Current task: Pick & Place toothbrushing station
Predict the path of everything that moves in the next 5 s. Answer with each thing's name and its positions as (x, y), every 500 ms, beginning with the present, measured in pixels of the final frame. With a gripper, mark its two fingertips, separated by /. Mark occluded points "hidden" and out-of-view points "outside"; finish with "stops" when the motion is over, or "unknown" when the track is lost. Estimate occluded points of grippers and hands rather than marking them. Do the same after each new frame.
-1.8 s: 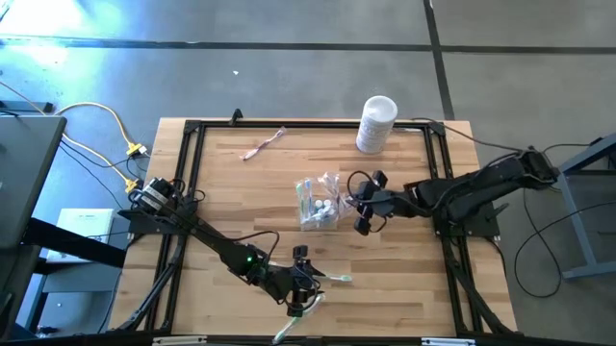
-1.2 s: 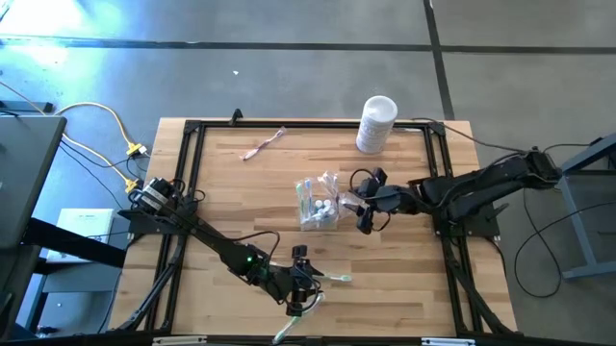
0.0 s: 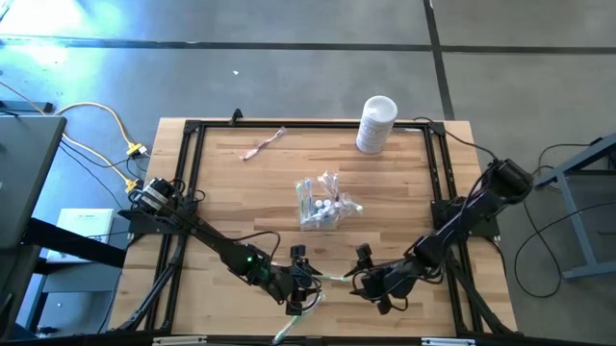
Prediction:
wrapped mint toothbrush: (325, 277) (325, 277) (324, 277) (323, 279) (321, 275) (321, 273) (323, 273) (325, 274) (328, 277) (332, 290) (337, 298)
robot's left gripper: (322, 275)/(321, 289) (320, 274)/(320, 289) (320, 274)/(319, 289) (320, 274)/(319, 289) (312, 270)/(311, 285) (317, 264)/(316, 278) (314, 258)/(314, 272) (314, 267)/(314, 271) (311, 272)/(311, 273) (317, 295)/(317, 297) (324, 296)/(324, 297)
robot's right gripper: (350, 292)/(344, 277) (348, 291)/(344, 277) (348, 283)/(345, 270) (344, 284)/(343, 277) (346, 280)/(346, 279) (339, 272)/(339, 271) (339, 274)/(339, 273) (339, 275)/(339, 273) (339, 287)/(334, 274) (384, 316)/(375, 304) (353, 287)/(351, 275)

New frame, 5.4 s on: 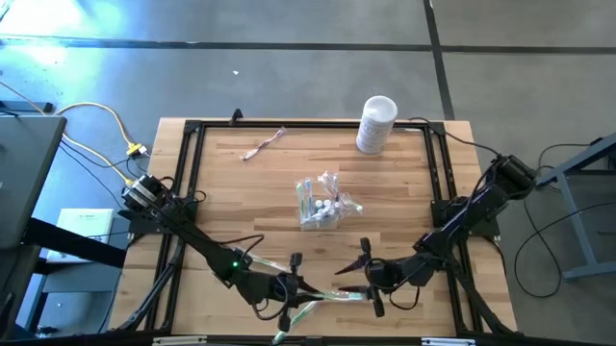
wrapped mint toothbrush: (340, 296) (336, 293) (333, 289) (331, 287) (333, 285) (355, 247) (359, 210) (351, 198) (346, 197) stops
robot's left gripper: (324, 296)/(324, 298) (325, 293)/(325, 294) (325, 286)/(325, 287) (325, 284)/(325, 289) (325, 285)/(324, 295) (323, 273)/(323, 294) (313, 269)/(313, 288) (310, 268)/(311, 287) (307, 266)/(308, 284) (300, 262)/(303, 280) (276, 241)/(282, 258)
robot's right gripper: (338, 288)/(336, 274) (339, 293)/(336, 279) (340, 294)/(336, 281) (337, 289)/(337, 288) (337, 289)/(337, 288) (355, 254)/(355, 253) (365, 210)/(365, 210) (356, 200)/(356, 199) (349, 205)/(350, 202) (345, 206)/(349, 198) (346, 204)/(351, 191)

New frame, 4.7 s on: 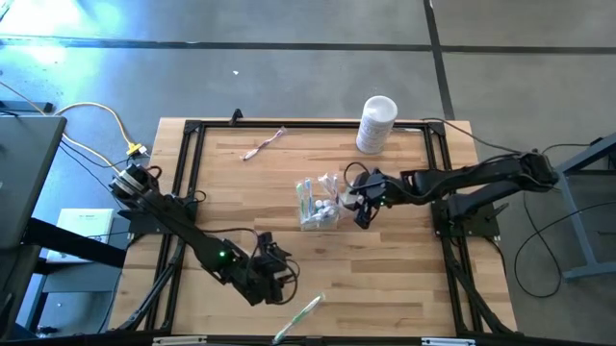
wrapped pink toothbrush: (263, 143) (263, 143) (263, 143) (263, 143) (261, 146) (258, 150) (256, 150) (264, 160) (273, 198) (288, 214) (303, 204)
robot's left gripper: (292, 256)/(296, 274) (266, 226)/(274, 241) (248, 168)/(258, 180) (249, 137)/(260, 144) (255, 145)/(265, 151) (253, 155)/(257, 158) (250, 154)/(250, 155) (260, 156)/(260, 156) (274, 205)/(274, 205) (293, 217)/(293, 217) (305, 208)/(305, 208)
robot's right gripper: (344, 207)/(349, 195) (348, 203)/(352, 190) (349, 234)/(350, 220) (339, 263)/(340, 248) (335, 268)/(337, 253) (336, 268)/(337, 253) (339, 274)/(339, 259) (343, 279)/(343, 263) stops

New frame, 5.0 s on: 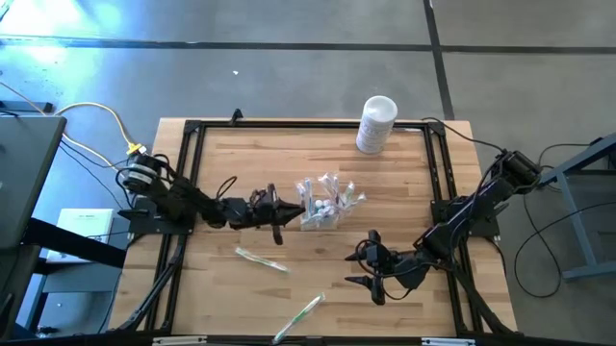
wrapped light green toothbrush: (262, 259) (262, 259) (262, 259) (262, 259) (262, 259) (262, 259) (262, 259) (262, 259) (263, 260) (267, 256) (288, 264)
robot's left gripper: (305, 208)/(305, 208) (305, 212)/(305, 213) (305, 215)/(305, 216) (305, 213)/(307, 221) (303, 211)/(305, 222) (293, 211)/(295, 223) (260, 246)/(258, 259) (248, 245)/(246, 258) (247, 248)/(245, 260) (252, 258)/(251, 259) (271, 279)/(271, 280)
robot's right gripper: (345, 279)/(345, 261) (345, 279)/(345, 261) (345, 279)/(345, 261) (345, 279)/(345, 261) (345, 279)/(345, 261) (346, 279)/(346, 261) (346, 278)/(346, 260) (346, 277)/(346, 259) (346, 276)/(346, 259) (339, 278)/(340, 262) (331, 289)/(330, 274)

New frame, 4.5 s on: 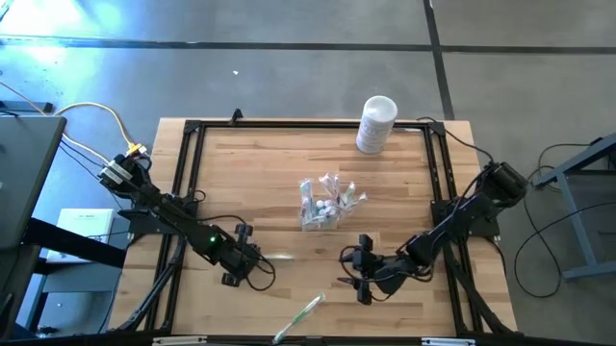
wrapped light green toothbrush: (267, 256) (288, 264) (310, 272) (324, 273) (326, 264) (327, 265) (329, 265) (339, 262) (368, 238) (372, 219) (351, 205)
robot's left gripper: (252, 258)/(251, 259) (271, 279)/(271, 280) (306, 271)/(306, 271) (316, 266)/(315, 266) (321, 254)/(320, 254) (322, 256)/(322, 256) (324, 264)/(320, 263) (310, 259)/(307, 264) (274, 237)/(274, 247) (277, 262)/(275, 272) (283, 270)/(282, 280)
robot's right gripper: (339, 278)/(340, 262) (331, 289)/(330, 274) (326, 287)/(325, 271) (325, 283)/(325, 267) (324, 279)/(324, 264) (325, 272)/(325, 269) (325, 270)/(325, 269) (334, 266)/(334, 265) (371, 230)/(371, 230) (369, 223)/(369, 223) (349, 206)/(349, 206)

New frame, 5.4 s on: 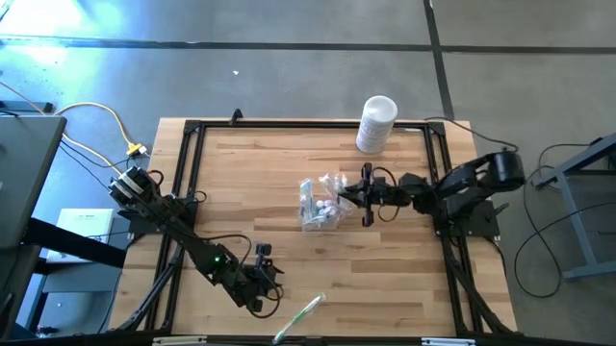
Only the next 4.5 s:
robot's left gripper: (284, 274)/(283, 284) (284, 275)/(282, 285) (284, 275)/(282, 286) (284, 276)/(282, 286) (284, 276)/(282, 286) (287, 295)/(285, 306) (303, 290)/(304, 301) (304, 293)/(306, 304) (304, 307)/(306, 318) (302, 308)/(304, 319)
robot's right gripper: (339, 193)/(339, 193) (325, 194)/(325, 193) (336, 198)/(336, 197) (340, 208)/(341, 205) (342, 211)/(342, 201) (349, 223)/(348, 212) (359, 242)/(356, 229) (373, 285)/(368, 273) (375, 296)/(370, 287) (373, 295)/(369, 286)

